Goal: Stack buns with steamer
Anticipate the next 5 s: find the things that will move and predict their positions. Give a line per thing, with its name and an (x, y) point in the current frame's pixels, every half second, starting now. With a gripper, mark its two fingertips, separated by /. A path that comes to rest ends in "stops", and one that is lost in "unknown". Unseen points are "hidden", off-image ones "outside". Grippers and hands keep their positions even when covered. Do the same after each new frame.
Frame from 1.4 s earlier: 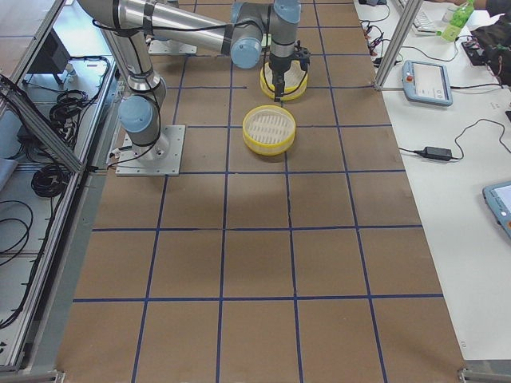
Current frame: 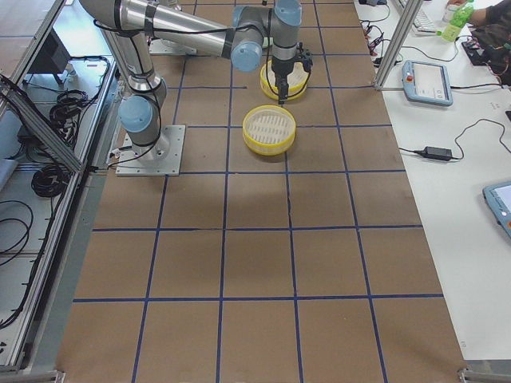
yellow steamer tray: (269, 130) (269, 130) (269, 130) (269, 130) (269, 130) (269, 130) (271, 126) (277, 112) (284, 99) (285, 87) (285, 76)
white bun: hidden (267, 32) (267, 32) (270, 33) (280, 41) (285, 55) (283, 64) hidden hidden hidden hidden
robot's left gripper: outside/(263, 7) (269, 20)/(266, 27) (265, 27)/(262, 32) (267, 31)/(267, 32) (280, 40)/(280, 40) (283, 55)/(284, 56) (281, 54)/(284, 56) (280, 48)/(281, 54) (267, 31)/(264, 42) (255, 21)/(252, 31) (251, 26)/(250, 29)
robot's right gripper: (278, 88)/(281, 104) (281, 111)/(284, 128) (281, 128)/(283, 145) (278, 133)/(279, 148) (276, 135)/(277, 149) (275, 139)/(276, 149) (276, 144)/(276, 146) (280, 142)/(280, 143) (284, 117)/(284, 118) (282, 92)/(282, 94) (284, 75)/(283, 76)

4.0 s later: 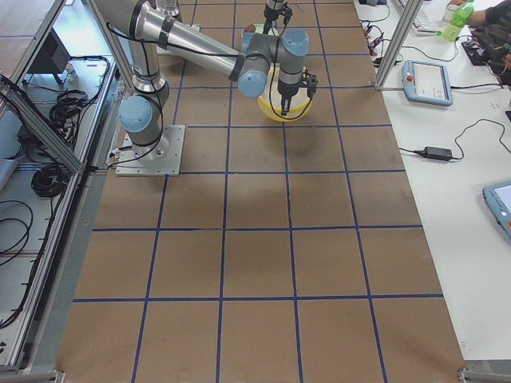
yellow steamer tray: (284, 97) (285, 86) (285, 75) (286, 65) (285, 69) stops
brown bun: (250, 30) hidden hidden hidden hidden hidden hidden hidden hidden hidden (298, 70)
robot's left gripper: (265, 29)/(262, 40) (254, 21)/(251, 31) (251, 27)/(250, 29) (257, 27)/(257, 28) (270, 15)/(270, 16) (274, 10)/(274, 10) (275, 11)/(275, 11) (281, 17)/(282, 17) (285, 20)/(285, 20) (285, 22)/(285, 22) (282, 24)/(284, 26)
robot's right gripper: (284, 113)/(284, 115) (282, 91)/(282, 92) (284, 74)/(283, 75) (282, 76)/(281, 77) (280, 79)/(280, 81) stops

